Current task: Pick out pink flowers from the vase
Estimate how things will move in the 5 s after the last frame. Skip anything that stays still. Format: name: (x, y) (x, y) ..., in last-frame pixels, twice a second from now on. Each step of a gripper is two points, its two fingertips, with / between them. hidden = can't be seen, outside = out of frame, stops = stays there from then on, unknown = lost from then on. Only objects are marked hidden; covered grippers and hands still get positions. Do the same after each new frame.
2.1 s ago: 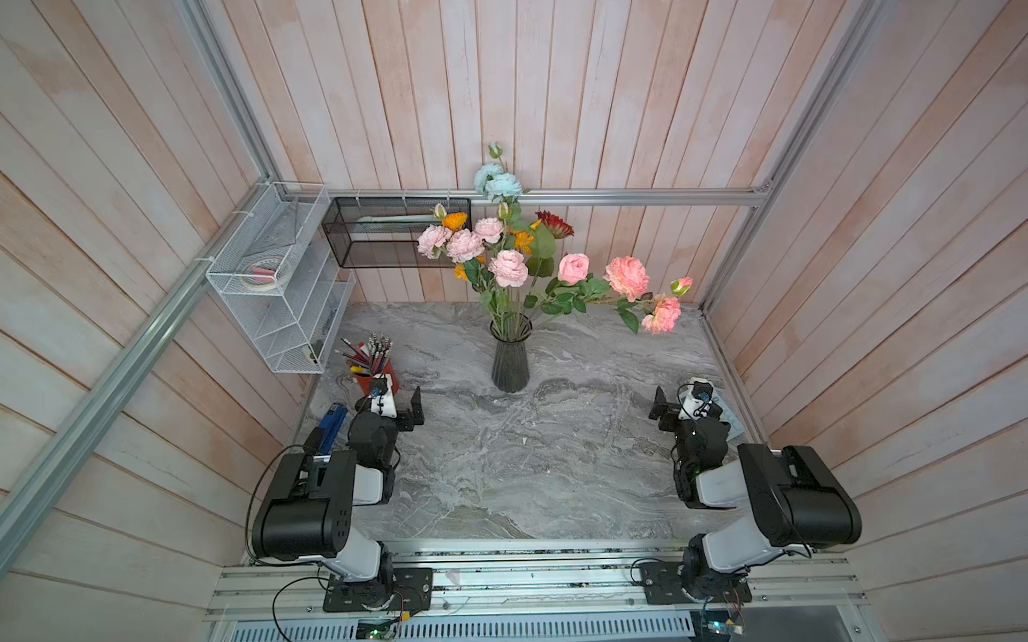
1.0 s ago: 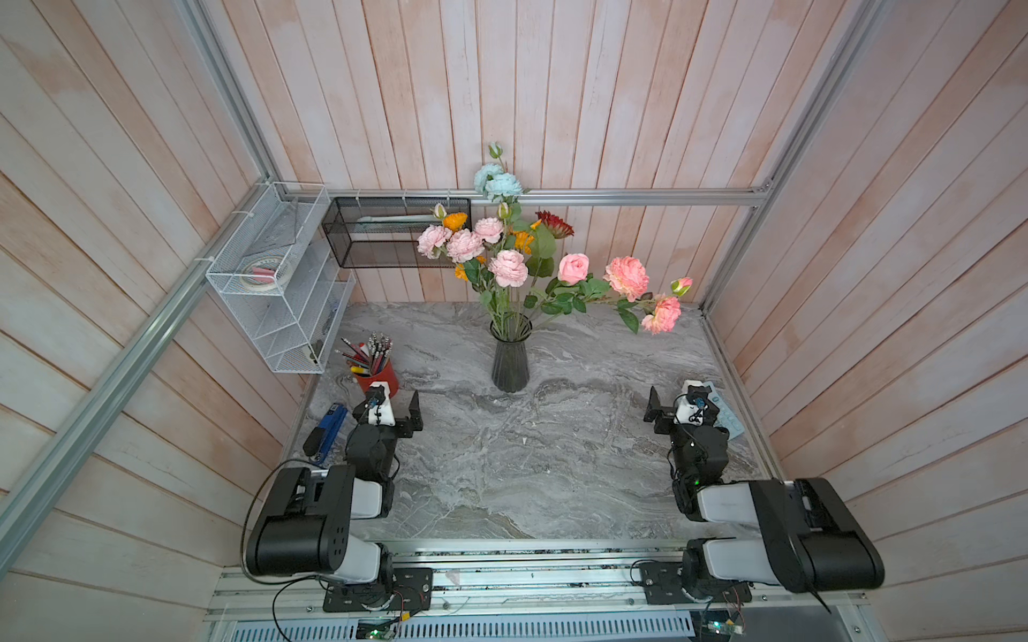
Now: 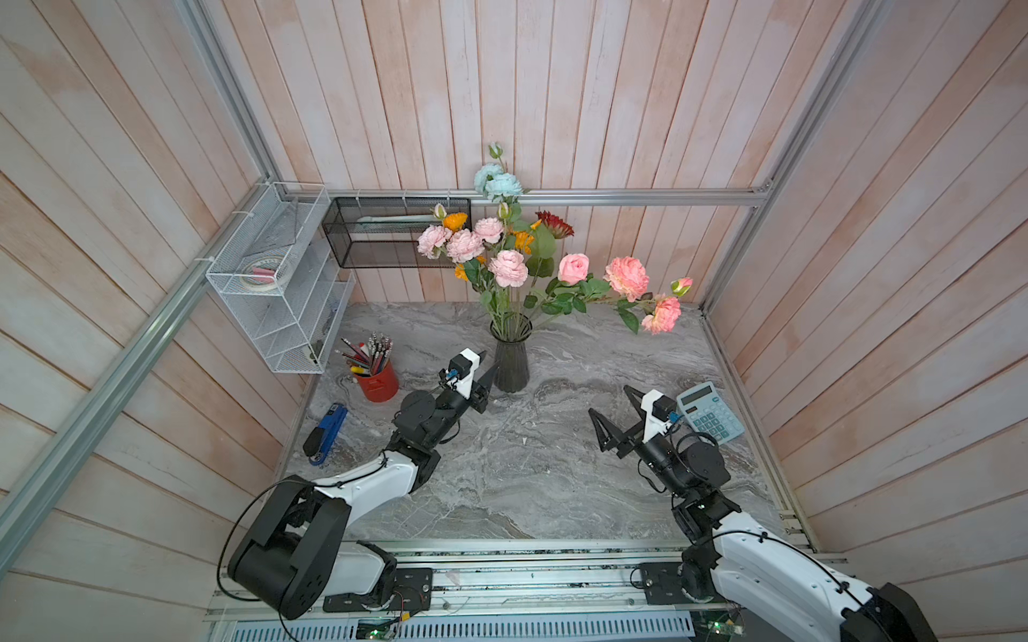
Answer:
single pink rose: (549, 299) (549, 299) (549, 299) (545, 294) (541, 289) (524, 272) (487, 239) (451, 205) (473, 254) (495, 303) (510, 333)
robot's left gripper: (486, 352)/(499, 361) (506, 331)/(519, 339) (515, 320)/(526, 328) (523, 317)/(531, 323) (528, 321)/(530, 323) (523, 309)/(524, 310) (514, 278)/(515, 279) (474, 252)/(476, 253) (487, 332)/(488, 333) (502, 373)/(503, 374) (503, 379)/(504, 380)
robot's right gripper: (591, 409)/(624, 388) (570, 412)/(601, 388) (567, 408)/(597, 383) (568, 408)/(598, 383) (570, 406)/(601, 382) (569, 406)/(600, 382) (566, 386)/(598, 363) (564, 378)/(595, 352) (555, 388)/(578, 358) (521, 403)/(531, 379) (502, 399)/(507, 385)

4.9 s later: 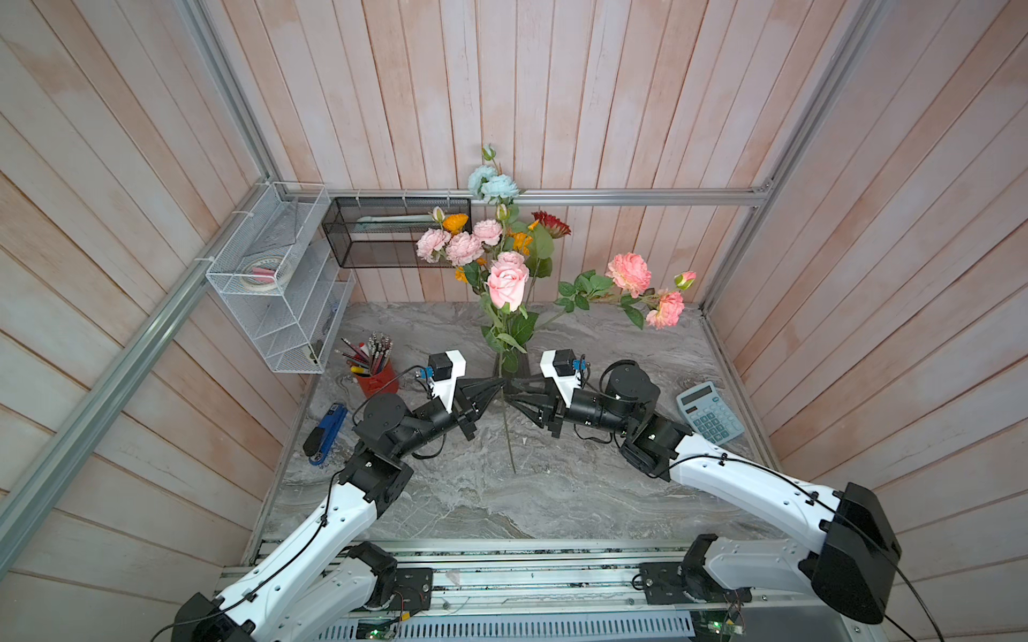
single pink rose: (509, 334) (513, 330) (516, 325) (619, 291) (701, 277) (669, 327) (638, 366) (621, 389) stops
robot's left gripper: (503, 379)/(504, 380) (503, 377)/(504, 378) (491, 381)/(510, 408) (515, 398)/(538, 435) (520, 394)/(546, 434) (522, 390)/(549, 428) (519, 391)/(547, 425) (522, 393)/(550, 426) (523, 391)/(551, 425) (521, 384)/(547, 414) (526, 361)/(546, 379)
robot's right gripper: (505, 398)/(511, 383) (499, 399)/(500, 397) (502, 396)/(503, 394) (575, 359)/(577, 358) (690, 338)/(692, 338) (674, 377)/(676, 377) (630, 405)/(631, 405) (622, 421)/(623, 421) (618, 420)/(624, 420) (626, 395)/(644, 396) (627, 413)/(654, 412)

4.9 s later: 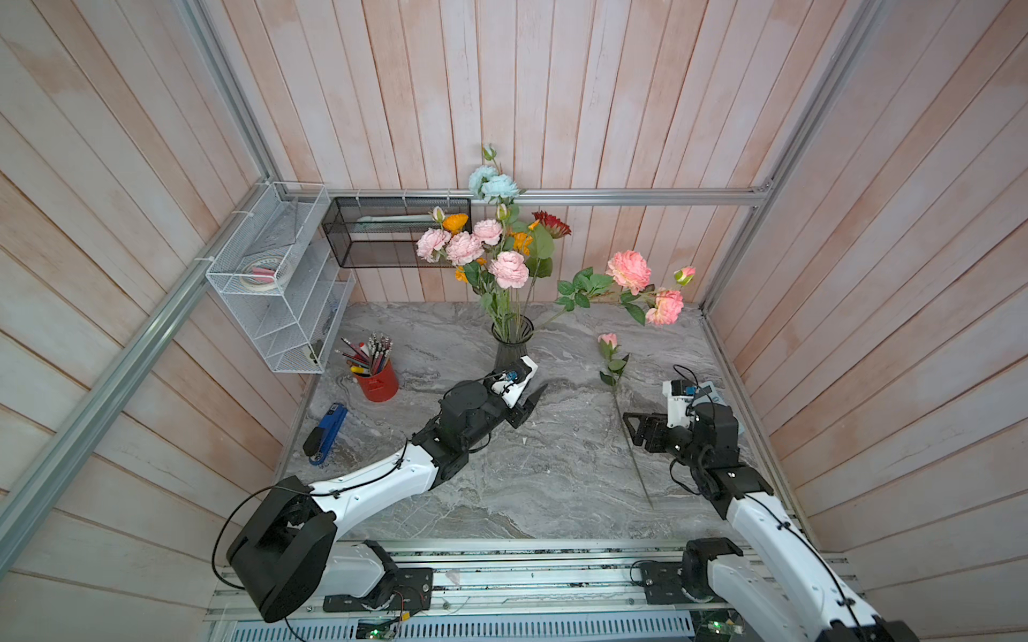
coral-pink flower stem with two blooms: (612, 292) (610, 291) (610, 291) (612, 291) (596, 276) (589, 246) (556, 199) (570, 239) (592, 290) (596, 300) (599, 302)
robot's left gripper: (526, 366)/(545, 385) (534, 340)/(549, 353) (536, 319)/(550, 330) (542, 321)/(546, 325) (540, 321)/(541, 322) (536, 303)/(537, 304) (523, 269)/(525, 270) (536, 311)/(538, 312) (562, 365)/(563, 367) stops
robot's right gripper: (625, 415)/(651, 417) (615, 423)/(640, 405) (585, 425)/(611, 396) (584, 423)/(611, 393) (583, 422)/(609, 393) (581, 412)/(607, 383) (575, 396)/(600, 366) (578, 396)/(603, 365) (575, 398)/(591, 374) (565, 402)/(576, 380) (559, 387)/(565, 374)

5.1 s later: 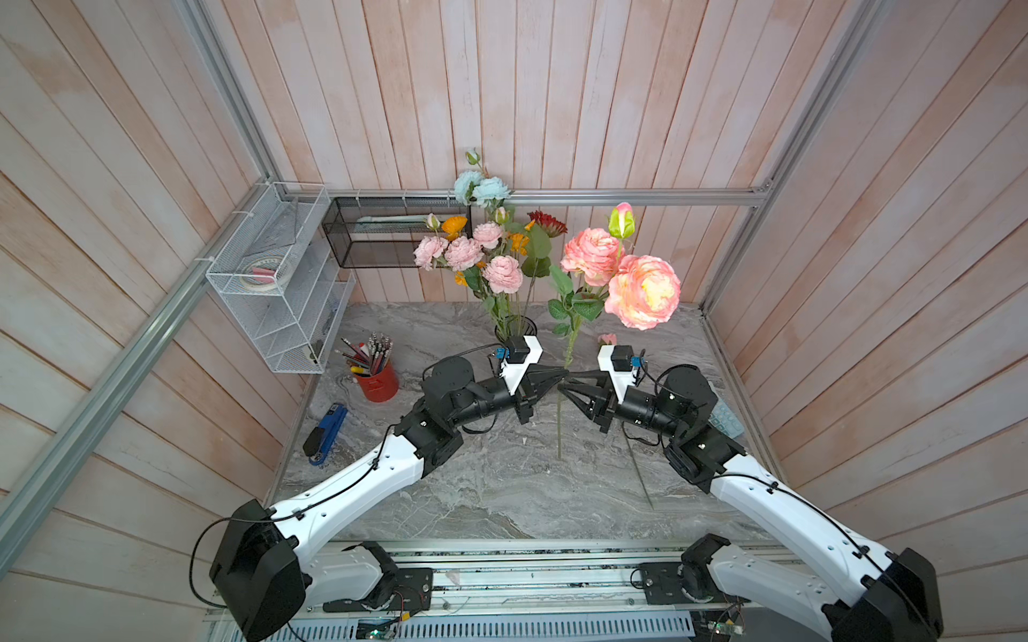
coral-pink flower stem with two blooms: (599, 302) (600, 292) (612, 283) (626, 307) (605, 340) (600, 358) (602, 370) stops
robot's left gripper: (566, 371)/(567, 372) (563, 364)/(570, 376) (540, 372)/(569, 412) (527, 372)/(560, 408) (527, 383)/(557, 417) (527, 386)/(556, 420) (527, 386)/(557, 420) (525, 383)/(556, 416) (518, 375)/(551, 406) (471, 354)/(502, 368) (475, 341)/(492, 350)
robot's right gripper: (559, 386)/(563, 376) (557, 382)/(558, 380) (585, 358)/(587, 357) (609, 383)/(610, 383) (600, 395)/(601, 396) (596, 408)/(597, 408) (600, 416)/(601, 416) (601, 409)/(609, 411) (603, 386)/(621, 386) (592, 382)/(620, 369) (560, 402)/(583, 375)

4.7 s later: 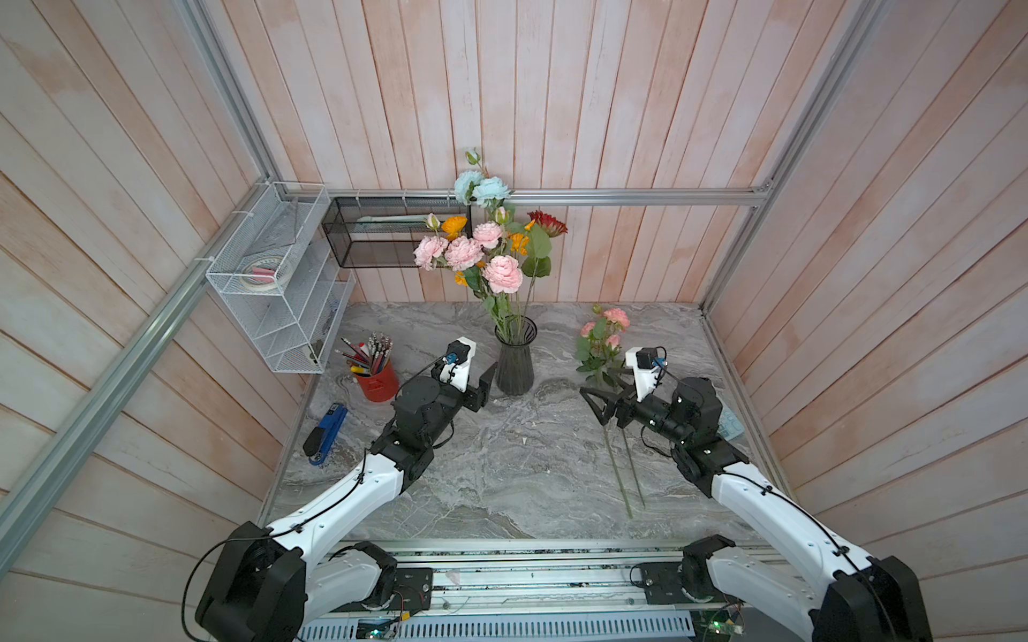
pale pink flower stem with two blooms: (466, 278) (467, 277) (468, 277) (469, 276) (479, 273) (480, 270) (473, 271) (474, 271) (479, 270) stops
robot's left gripper: (469, 351)/(496, 364) (479, 328)/(494, 337) (483, 313)/(497, 320) (491, 312)/(500, 316) (498, 316)/(499, 317) (495, 315)/(501, 318) (492, 312)/(501, 317) (492, 303)/(501, 307) stops
robot's right gripper: (582, 389)/(607, 371) (554, 403)/(577, 375) (551, 404)/(573, 376) (551, 405)/(574, 376) (550, 406)/(573, 378) (549, 404)/(572, 376) (549, 404)/(572, 376) (549, 406)/(572, 378) (549, 407)/(572, 380) (549, 402)/(573, 374) (551, 400)/(574, 372)

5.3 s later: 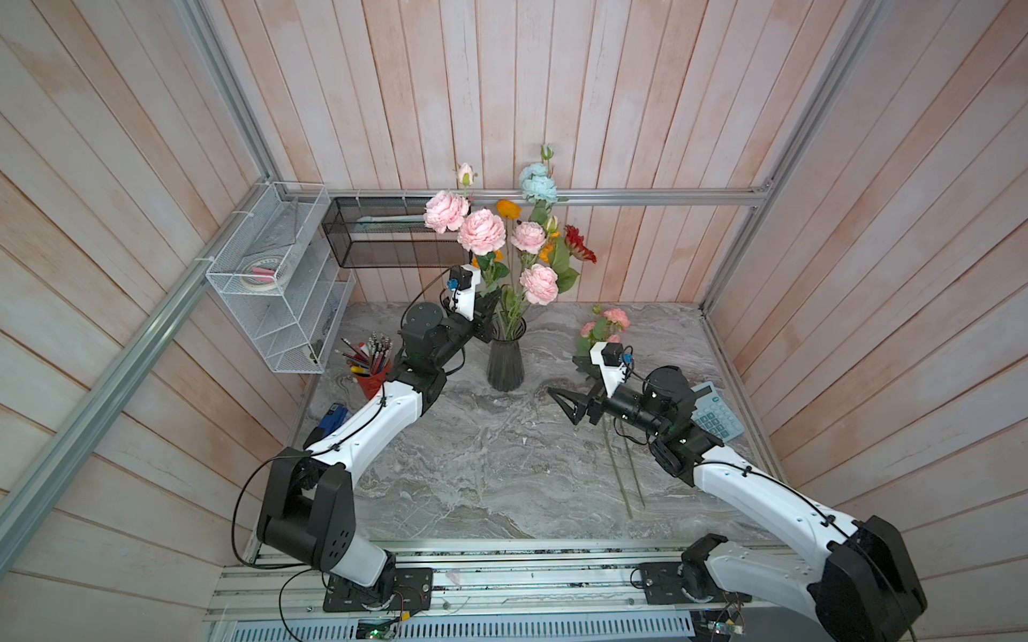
pale pink flower stem with two blooms: (477, 250) (456, 230) (483, 289) (505, 307) (527, 326) (539, 320) (571, 302) (661, 301) (638, 353) (618, 376) (616, 378)
robot's left gripper: (498, 290)/(500, 291) (487, 276)/(491, 278) (507, 345)/(509, 348) (535, 384)/(536, 387) (539, 383)/(540, 386) (540, 381)/(541, 384) (526, 378)/(548, 419) (535, 397)/(560, 437) (531, 395)/(559, 431) (534, 397)/(562, 432) (539, 404)/(565, 439)
robot's right gripper: (549, 389)/(572, 360) (543, 384)/(565, 350) (548, 390)/(566, 356) (538, 400)/(546, 378) (530, 405)/(535, 388) (527, 402)/(528, 400) (540, 391)/(541, 389) (638, 359)/(640, 359) (634, 396)/(635, 396) (619, 412)/(621, 412) (614, 410)/(616, 410)

